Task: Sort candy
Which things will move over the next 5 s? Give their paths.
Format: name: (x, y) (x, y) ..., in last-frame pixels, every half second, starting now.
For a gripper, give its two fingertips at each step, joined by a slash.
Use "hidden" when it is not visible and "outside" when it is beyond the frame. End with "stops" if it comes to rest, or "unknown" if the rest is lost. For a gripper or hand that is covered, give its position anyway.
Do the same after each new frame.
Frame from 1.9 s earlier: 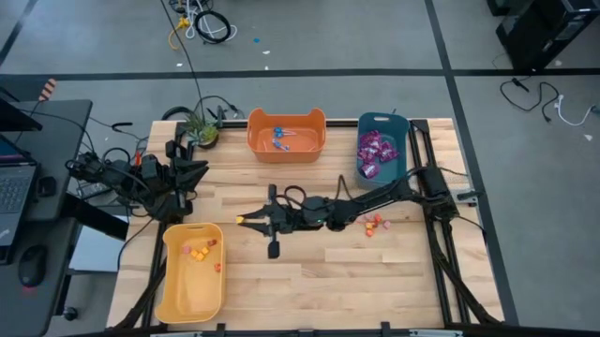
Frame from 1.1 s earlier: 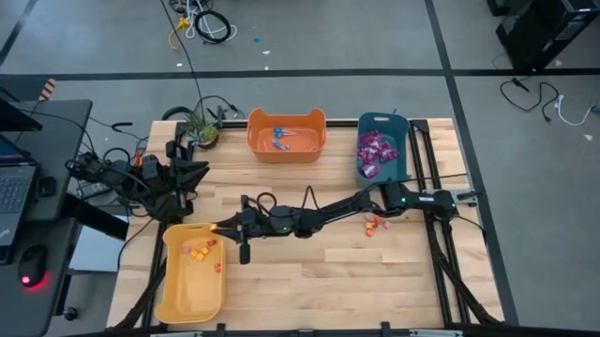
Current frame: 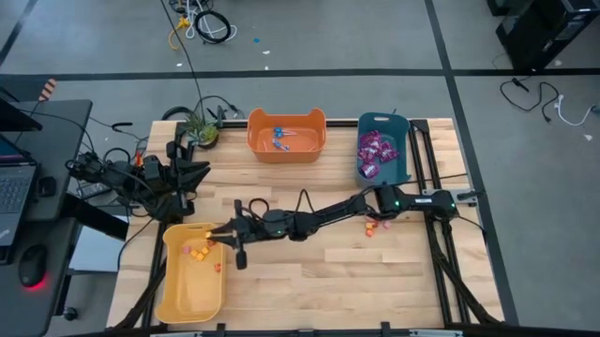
yellow candy: (208, 234) (209, 237) (210, 238) (213, 238) (210, 249) stops
robot's right gripper: (207, 238)/(207, 235) (208, 241)/(208, 238) (209, 242)/(209, 239) (211, 242)/(212, 239) (211, 244)/(212, 237) (218, 249)/(218, 241) (290, 243)/(291, 236) (329, 228)/(331, 221) (340, 213)/(342, 206) (352, 216)/(355, 210) (364, 219)/(367, 213)

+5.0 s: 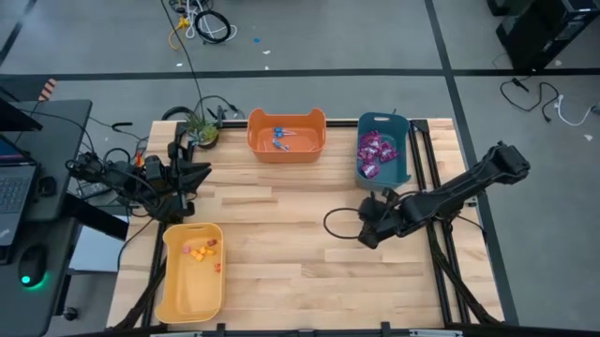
pink candy: hidden hidden hidden hidden hidden hidden hidden hidden (331, 212) (308, 216) (264, 229)
robot's left gripper: (211, 165)/(211, 170) (211, 165)/(211, 170) (212, 166)/(213, 171) (212, 166)/(213, 171) (212, 166)/(213, 171) (212, 166)/(213, 171) (212, 166)/(213, 171) (212, 166)/(213, 171) (206, 160)/(206, 165) (198, 154)/(198, 159) (182, 145)/(181, 149)
robot's right gripper: (364, 219)/(367, 213) (367, 222)/(370, 217) (365, 219)/(371, 211) (364, 217)/(369, 209) (365, 217)/(370, 210) (367, 219)/(372, 212) (367, 219)/(371, 214) (367, 219)/(369, 217) (334, 217)/(335, 215) (311, 215)/(311, 213) (264, 234)/(263, 231)

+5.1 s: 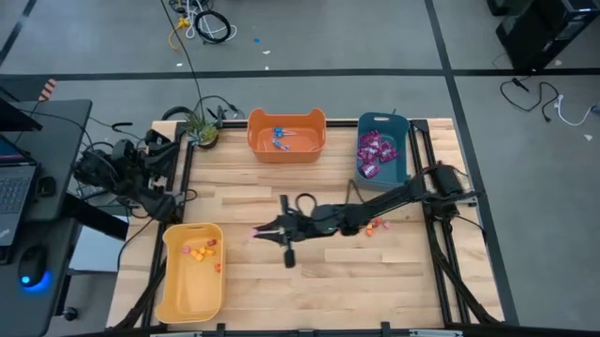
pink candy: (254, 232) (223, 232) (213, 234) (211, 242) (210, 248) stops
robot's left gripper: (180, 144)/(179, 148) (180, 146)/(180, 150) (180, 147)/(180, 151) (180, 147)/(180, 151) (181, 147)/(180, 151) (183, 153)/(183, 158) (183, 156)/(183, 161) stops
robot's right gripper: (255, 234)/(255, 232) (220, 235)/(220, 233) (211, 237)/(211, 235) (212, 242)/(212, 236) (213, 245)/(212, 237) (264, 260)/(264, 252) (304, 249)/(304, 241) (343, 241)/(345, 234) (366, 236)/(368, 228) (367, 231)/(370, 222) (368, 234)/(371, 224)

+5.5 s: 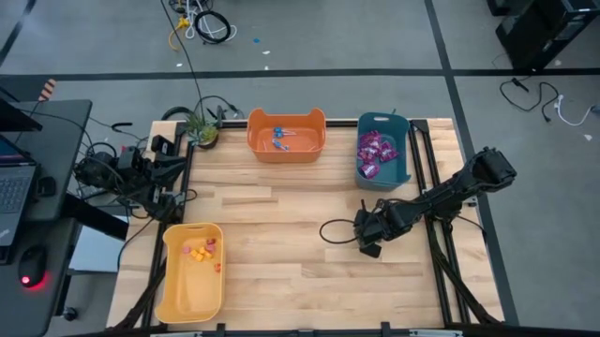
yellow candy: hidden hidden (324, 227) (305, 224) (265, 228) (231, 232) (216, 236) (210, 245) (203, 253) stops
robot's right gripper: (368, 233)/(369, 229) (365, 233)/(366, 231) (337, 236)/(338, 233) (303, 225)/(303, 222) (264, 233)/(264, 229) (230, 239)/(230, 235) (210, 237)/(210, 233) (205, 240)/(205, 237) (205, 242)/(205, 234) (208, 250)/(207, 241) (245, 259)/(242, 250)

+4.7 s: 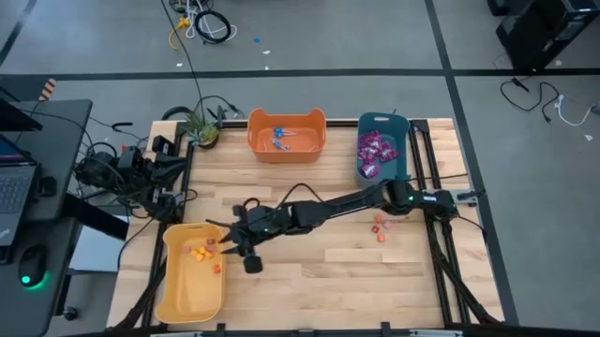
robot's right gripper: (220, 254)/(219, 245) (262, 255)/(261, 247) (293, 249)/(292, 241) (299, 235)/(299, 229) (295, 238)/(294, 232) (317, 227)/(318, 223) (357, 229)/(358, 226) (381, 239)/(383, 236) (375, 235)/(379, 226) stops

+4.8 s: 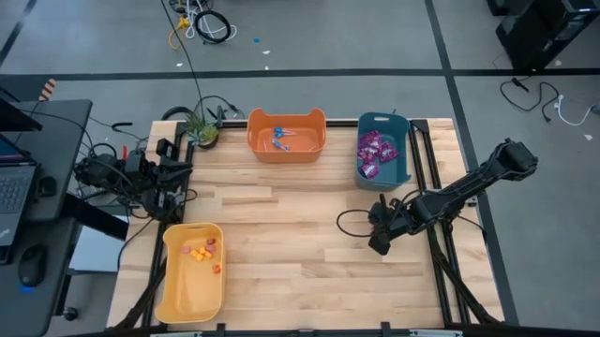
red candy: hidden hidden hidden hidden (337, 228) (308, 215) (281, 219) (254, 222) (228, 224) (213, 229) (209, 233)
robot's right gripper: (372, 235)/(377, 225) (372, 236)/(377, 227) (375, 233)/(377, 229) (369, 236)/(370, 234) (333, 233)/(334, 230) (312, 216)/(312, 213) (282, 222)/(283, 219) (252, 223)/(252, 220) (227, 228)/(227, 225) (209, 233)/(210, 230) (208, 236)/(208, 233)

